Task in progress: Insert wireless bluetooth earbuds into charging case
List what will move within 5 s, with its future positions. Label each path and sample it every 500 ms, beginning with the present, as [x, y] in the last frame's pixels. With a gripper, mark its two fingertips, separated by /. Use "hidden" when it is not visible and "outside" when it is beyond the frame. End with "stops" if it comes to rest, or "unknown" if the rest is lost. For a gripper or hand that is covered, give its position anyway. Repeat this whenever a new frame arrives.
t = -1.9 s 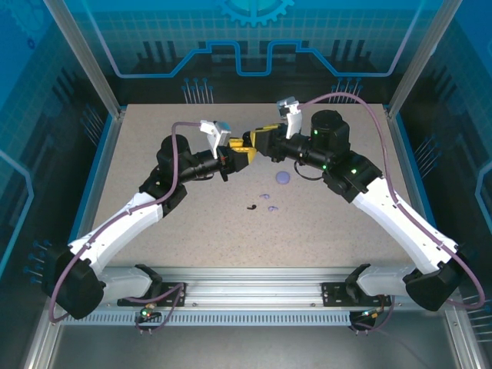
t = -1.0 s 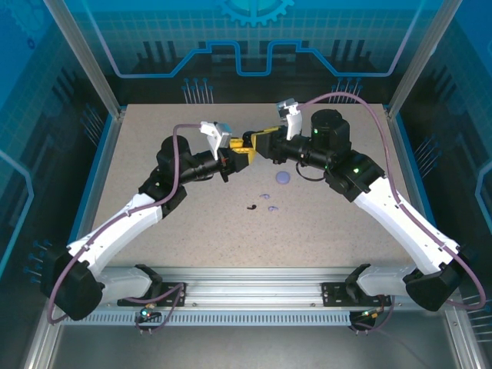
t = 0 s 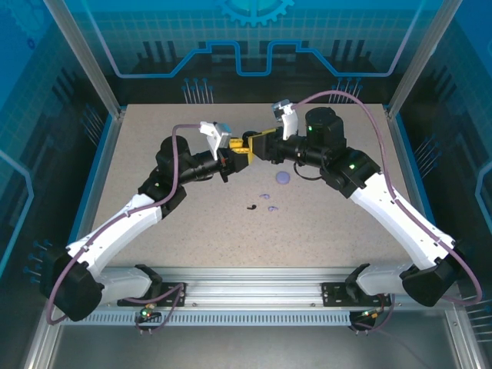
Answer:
black charging case: [251, 141] [251, 141] [251, 141] [252, 142] [253, 144] [253, 145] [253, 147] [255, 149] stops
robot's left gripper: [250, 143]/[253, 148] [250, 143]/[253, 148] [251, 144]/[254, 148] [250, 144]/[253, 149] [252, 147]/[255, 151] [253, 148]/[256, 153] [254, 150]/[256, 155] stops
robot's right gripper: [251, 137]/[257, 135] [248, 138]/[259, 134] [250, 137]/[264, 132] [268, 135]/[277, 132] [265, 137]/[273, 135] [261, 139]/[269, 136] [259, 138]/[271, 134] [261, 139]/[278, 132] [266, 138]/[285, 131] [267, 140]/[283, 133] [256, 144]/[270, 138]

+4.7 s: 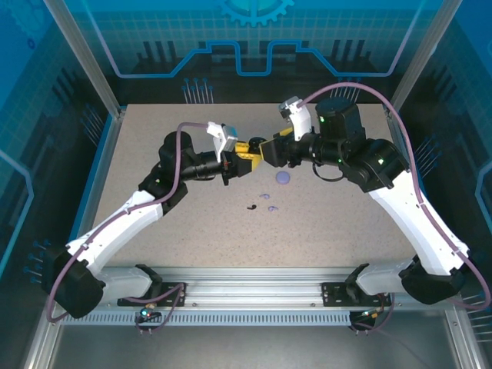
black charging case: [258, 147] [258, 147] [258, 148] [259, 151] [260, 155] [261, 156] [262, 155] [263, 154] hidden [266, 156] [241, 157]
black earbud: [255, 149] hidden hidden hidden hidden hidden hidden hidden hidden [263, 158] [238, 159]
robot's left gripper: [257, 150]/[259, 155] [257, 150]/[259, 155] [257, 150]/[260, 155] [259, 153]/[261, 158] [262, 159]/[263, 164] [264, 160]/[264, 165] [264, 160]/[264, 165] [265, 158]/[265, 163] [268, 165]/[268, 170] [267, 160]/[267, 165] [240, 160]/[242, 164]
robot's right gripper: [262, 144]/[276, 137] [255, 145]/[268, 140] [254, 146]/[265, 142] [255, 148]/[262, 145] [256, 154]/[261, 151] [254, 158]/[263, 151] [252, 159]/[262, 151] [251, 158]/[264, 148] [252, 146]/[267, 135] [274, 137]/[292, 130] [285, 163]/[303, 160]

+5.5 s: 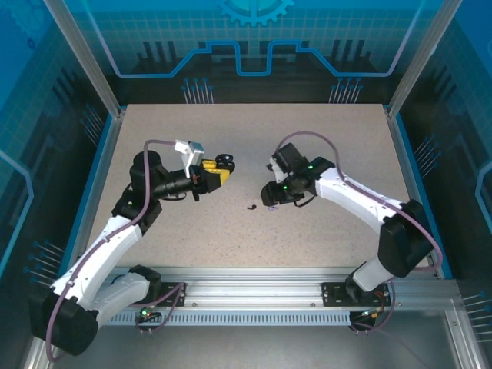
black earbud: [251, 207] [251, 207] [251, 207] [249, 204] [246, 201] [244, 198] [244, 198] [244, 198] [243, 198] [243, 198] hidden
robot's right gripper: [266, 199]/[279, 197] [256, 209]/[261, 208] [255, 208]/[258, 207] [255, 208]/[259, 208] [250, 202]/[254, 201] [248, 196]/[252, 195] [243, 193]/[252, 192] [241, 194]/[251, 193] [242, 194]/[249, 193] [243, 195]/[249, 193] [246, 196]/[249, 194]

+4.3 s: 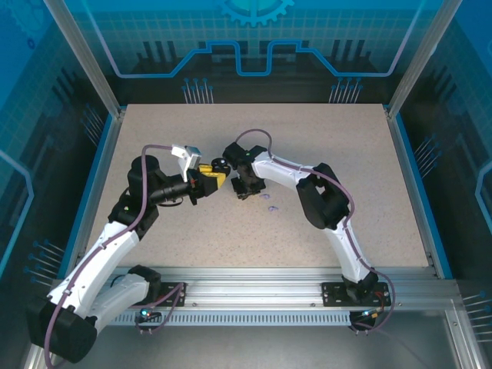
black charging case: [221, 168] [221, 168] [221, 168] [222, 168] [226, 170] [232, 175] [240, 178] [242, 176] [243, 173] stops
black earbud: [218, 170] [218, 170] [218, 170] [219, 170] [222, 172] [229, 175] [237, 179] [239, 177] [240, 173] [240, 173] hidden
robot's left gripper: [220, 170]/[223, 174] [220, 170]/[223, 174] [220, 170]/[223, 174] [221, 172]/[224, 175] [225, 173]/[228, 175] [231, 177]/[233, 178] [241, 183]/[243, 185] [244, 178]/[245, 181] [244, 175]/[246, 178] stops
robot's right gripper: [243, 194]/[249, 193] [244, 195]/[248, 194] [252, 192]/[256, 190] [258, 179]/[262, 178] [265, 167]/[269, 166] [265, 161]/[269, 160] [257, 159]/[261, 157] [246, 161]/[250, 159] stops

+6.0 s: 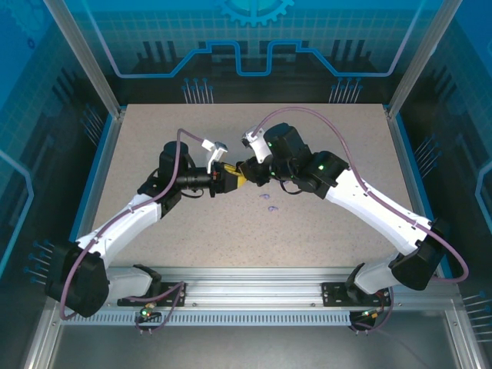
robot's right gripper: [244, 165]/[248, 162] [240, 167]/[251, 161] [241, 164]/[257, 156] [251, 162]/[265, 152] [248, 172]/[261, 161] [245, 170]/[258, 159] [247, 169]/[261, 159] [248, 171]/[262, 161] [254, 170]/[268, 159] [259, 169]/[274, 159] [270, 164]/[284, 159]

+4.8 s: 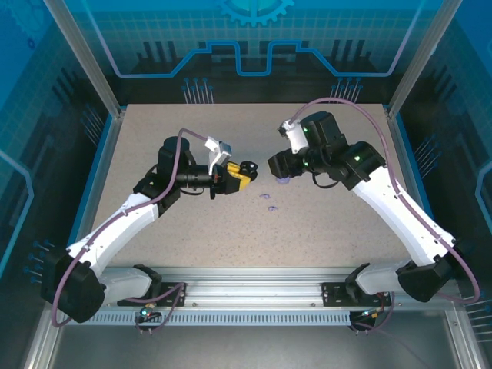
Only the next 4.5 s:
black charging case: [248, 171] [252, 177] [254, 177] [256, 175] hidden hidden hidden hidden hidden [227, 181]
robot's left gripper: [248, 174]/[249, 178] [252, 180]/[253, 185] [254, 179]/[254, 184] [255, 175]/[255, 180] [231, 153]/[235, 154] [227, 172]/[230, 172] [228, 181]/[232, 180] [226, 185]/[233, 183] [221, 183]/[233, 181] [204, 172]/[217, 172]
robot's right gripper: [272, 161]/[288, 155] [262, 167]/[274, 163] [257, 170]/[269, 166] [263, 166]/[276, 161] [278, 163]/[293, 160] [280, 164]/[296, 161] [281, 166]/[297, 163] [282, 167]/[298, 164] [283, 169]/[299, 166] [287, 172]/[303, 170]

